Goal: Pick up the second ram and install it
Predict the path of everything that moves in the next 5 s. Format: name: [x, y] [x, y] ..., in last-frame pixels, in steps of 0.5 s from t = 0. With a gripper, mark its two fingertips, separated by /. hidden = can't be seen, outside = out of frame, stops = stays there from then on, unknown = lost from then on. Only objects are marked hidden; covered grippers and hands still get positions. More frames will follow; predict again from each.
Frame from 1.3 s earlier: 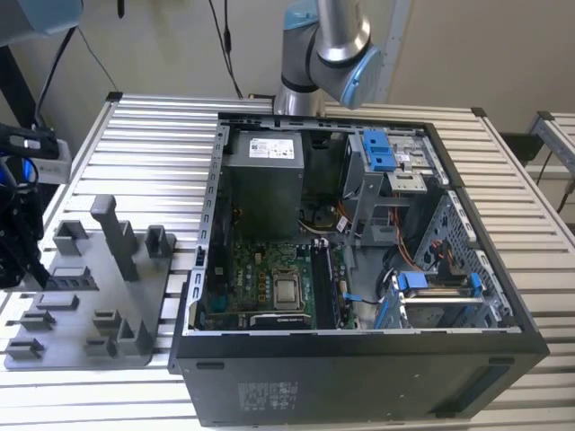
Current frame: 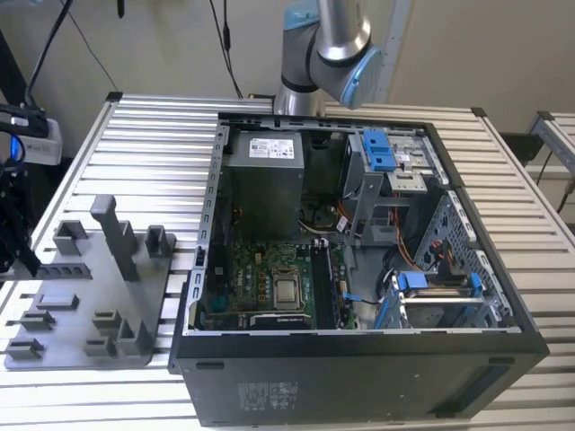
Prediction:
RAM stick: [41, 271] [37, 266] [33, 260] [30, 254] [27, 249] [23, 244] [16, 236] [9, 229] [4, 221] [2, 214] [0, 207]
black gripper: [33, 270]/[36, 267] [29, 264]/[32, 261] [25, 258]/[28, 255] [21, 253]/[24, 249] [18, 247]/[21, 243] [14, 241]/[17, 237] [7, 232]/[10, 229] outside outside outside outside

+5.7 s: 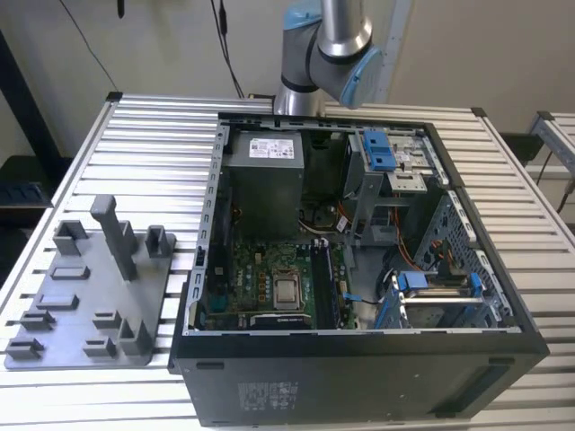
RAM stick: [0, 194] [0, 186] [0, 179] [0, 175] [0, 174] [0, 174] [0, 174] [0, 174] [4, 174] [11, 174] [23, 174]

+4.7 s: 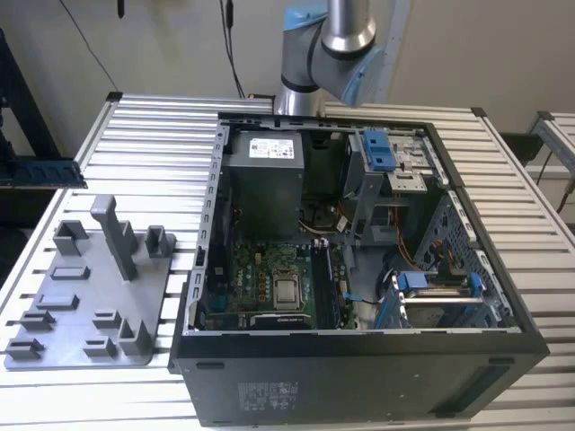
RAM stick: [16, 174] [28, 174] [41, 174] [53, 174] [66, 174] [78, 174] [90, 174] [102, 174] [116, 174] [129, 174] [143, 174]
black gripper: [7, 167]/[10, 163] [19, 167]/[22, 163] [32, 167]/[34, 163] [44, 167]/[47, 163] [57, 167]/[59, 163] [69, 167]/[72, 163] [81, 167]/[83, 163] [93, 167]/[96, 163] [106, 167]/[109, 163] [120, 167]/[122, 164] [133, 168]/[136, 164]

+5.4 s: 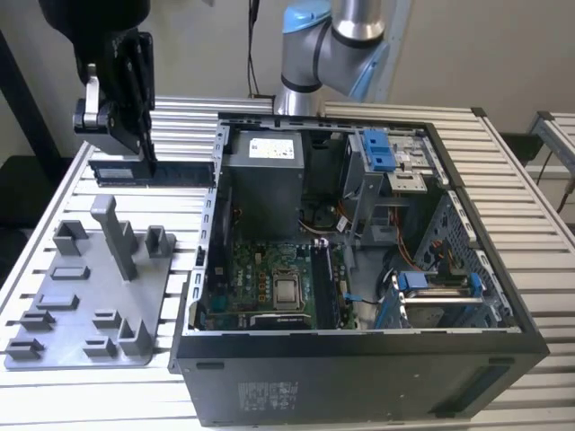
RAM stick: [154, 174] [168, 174] [182, 174] [196, 174] [210, 174] [225, 174] [239, 175] [254, 175] [268, 175] [282, 175] [295, 175]
black gripper: [144, 168]/[146, 164] [158, 168]/[161, 164] [173, 168]/[175, 164] [187, 168]/[189, 164] [202, 168]/[203, 164] [216, 168]/[218, 164] [231, 168]/[232, 164] [246, 168]/[246, 164] [261, 168]/[261, 164] [275, 168]/[275, 164] [290, 168]/[289, 164]

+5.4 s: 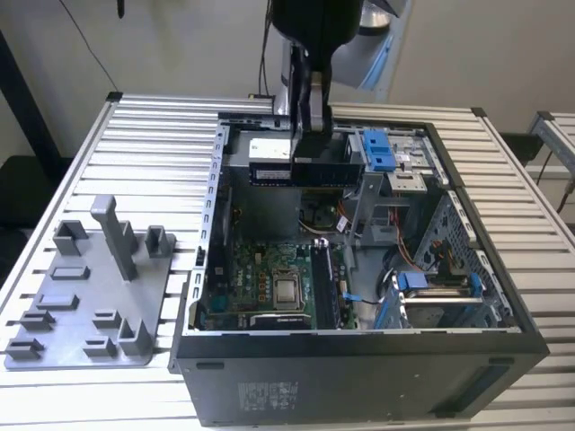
RAM stick: [306, 175] [319, 175] [333, 175] [345, 175] [355, 175] [361, 176] [364, 176] [364, 176] [363, 174] [361, 168] [359, 161]
black gripper: [302, 168]/[301, 164] [316, 168]/[315, 164] [330, 168]/[329, 164] [343, 168]/[342, 164] [353, 168]/[353, 164] [360, 169]/[359, 165] [362, 169]/[361, 165] [362, 169]/[361, 165] [361, 167]/[360, 163] [360, 161]/[359, 157] [358, 154]/[357, 150]

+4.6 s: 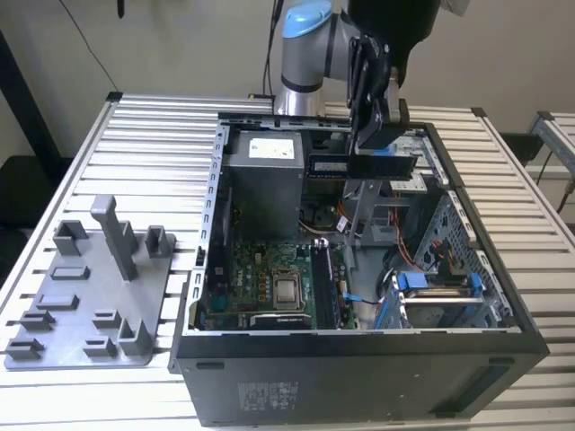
RAM stick: [361, 167] [359, 159] [357, 152] [354, 144] [353, 138] [352, 135] [351, 133] stops
black gripper: [359, 160]/[358, 156] [357, 152]/[356, 149] [355, 144]/[354, 141] [353, 137]/[352, 133] [351, 131]/[350, 127] [350, 128]/[349, 125] [349, 125]/[348, 122] stops

